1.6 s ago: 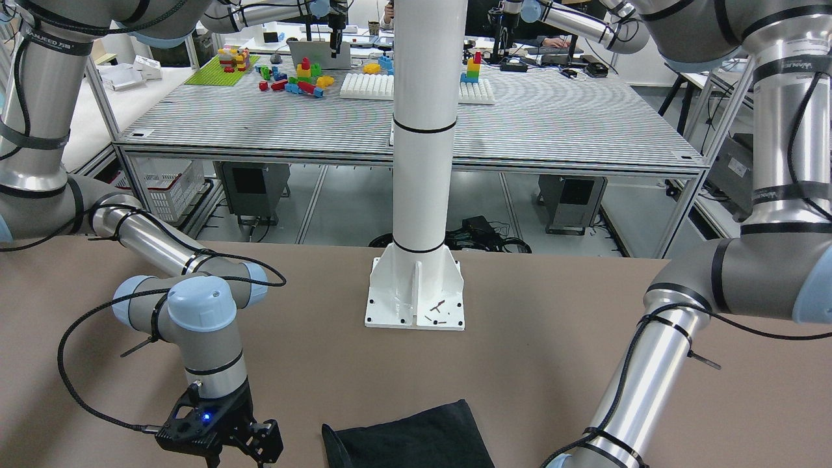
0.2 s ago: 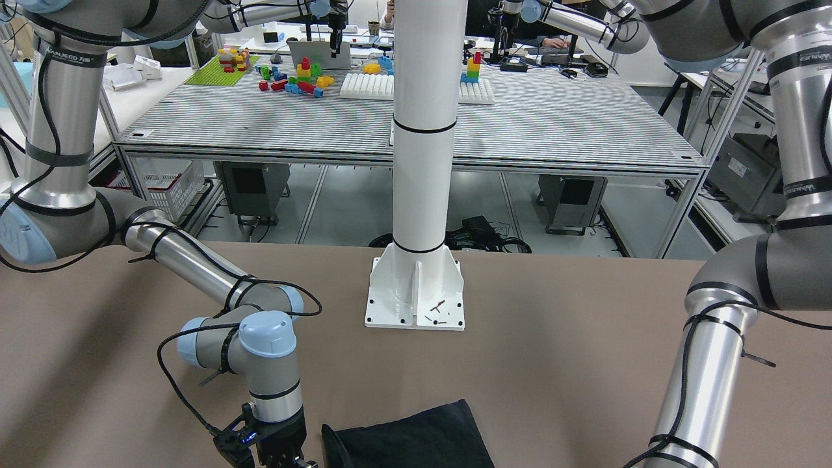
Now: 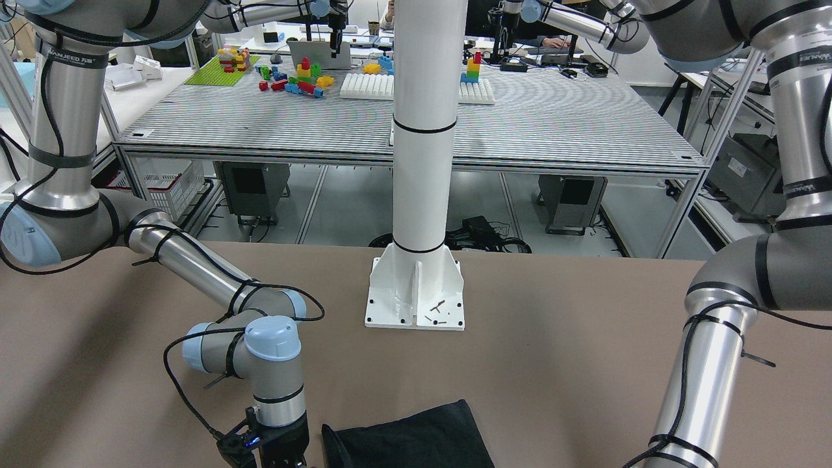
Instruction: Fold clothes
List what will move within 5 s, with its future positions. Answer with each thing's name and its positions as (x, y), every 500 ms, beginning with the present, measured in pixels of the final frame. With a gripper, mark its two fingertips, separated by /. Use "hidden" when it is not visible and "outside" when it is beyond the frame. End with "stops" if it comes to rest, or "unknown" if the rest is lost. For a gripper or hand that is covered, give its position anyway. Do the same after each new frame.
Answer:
left gripper: outside outside outside outside outside (324, 425)/(331, 423) (310, 438)/(341, 437) (302, 451)/(352, 453) (312, 465)/(365, 467) outside outside

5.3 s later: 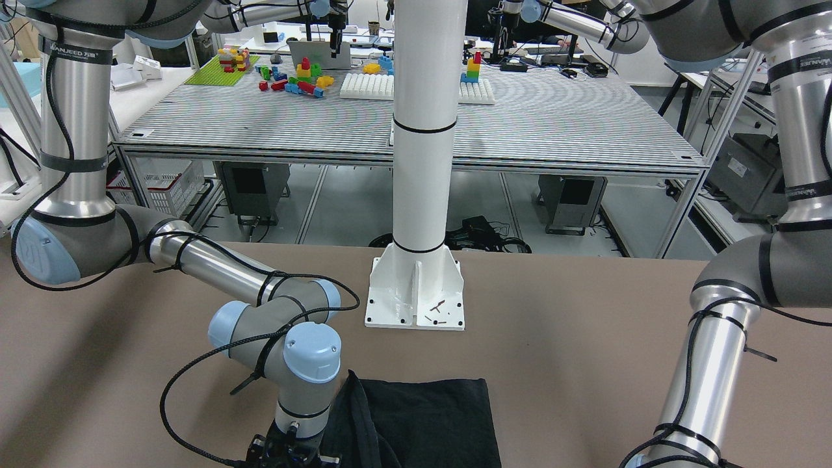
black garment: (410, 428) (410, 428) (410, 428) (410, 428) (410, 428) (410, 428) (404, 426) (399, 424) (394, 422) stops
left gripper: outside outside (360, 402)/(406, 403) (358, 391)/(391, 392) (355, 381)/(376, 381) (355, 380)/(371, 380) (345, 375)/(358, 375) (336, 371)/(344, 371) (327, 366)/(332, 366) (335, 353)/(342, 353) (327, 360)/(352, 359)

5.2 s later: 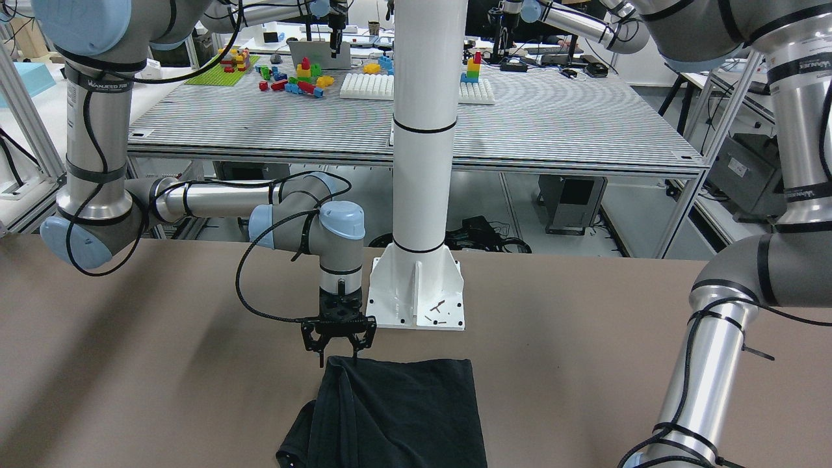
left gripper: (321, 367)/(355, 365) (324, 393)/(359, 391) (325, 399)/(360, 398) (326, 401)/(360, 400) (326, 403)/(360, 402) (329, 404)/(357, 402) (332, 404)/(354, 403) (335, 403)/(353, 402) (338, 401)/(352, 401) (337, 398)/(349, 398) (337, 395)/(345, 395)

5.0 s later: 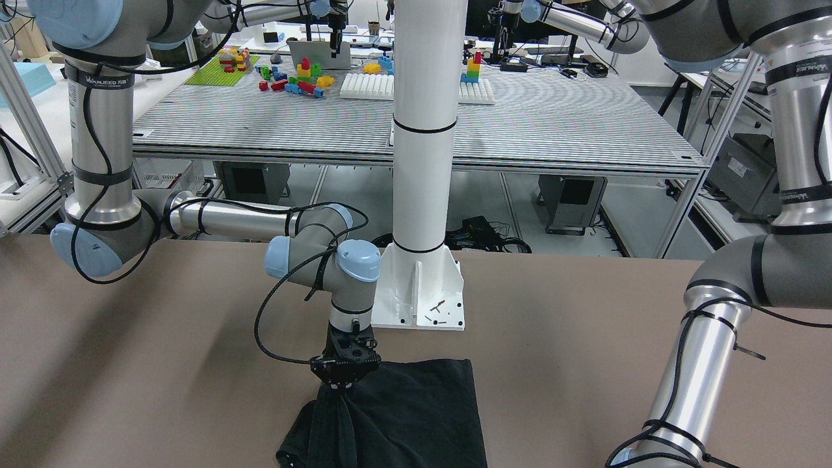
left gripper: (337, 395)/(345, 395) (322, 387)/(329, 387) (310, 388)/(325, 388) (302, 409)/(347, 412) (295, 425)/(341, 428) (286, 438)/(331, 441) (269, 445)/(321, 449) (253, 451)/(311, 456) (274, 461)/(318, 463) (291, 466)/(324, 466) (299, 465)/(327, 465)

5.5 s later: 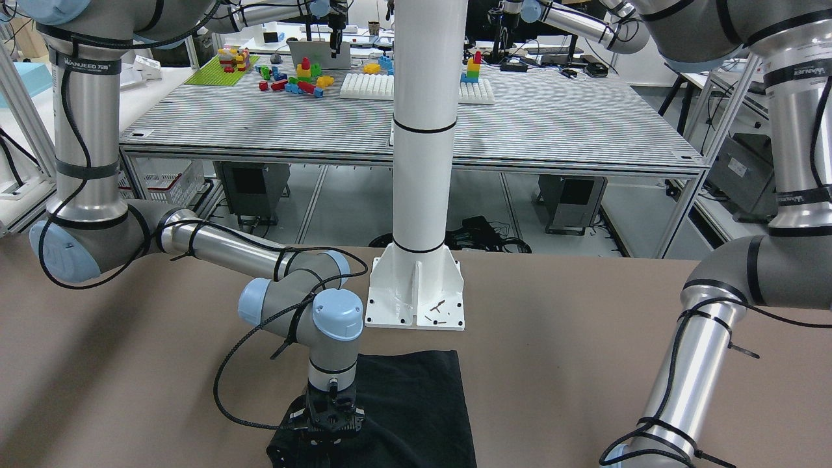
black garment: (382, 415) (382, 415) (382, 415) (382, 415) (381, 414) (374, 413) (368, 411) stops
left gripper: (307, 463)/(330, 464) (292, 450)/(309, 451) (287, 439)/(299, 440) (303, 434)/(314, 435) (314, 429)/(324, 429) (301, 424)/(311, 424) (289, 418)/(297, 418) (278, 417)/(294, 417) (270, 432)/(319, 431) (265, 447)/(317, 446) (260, 462)/(309, 461)

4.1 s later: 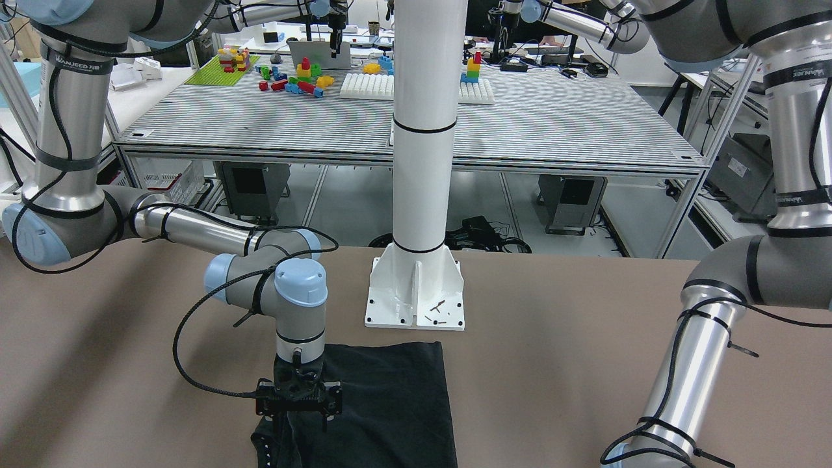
left gripper: (269, 434)/(324, 433) (264, 449)/(316, 449) (259, 464)/(308, 464) outside outside outside outside outside outside outside outside

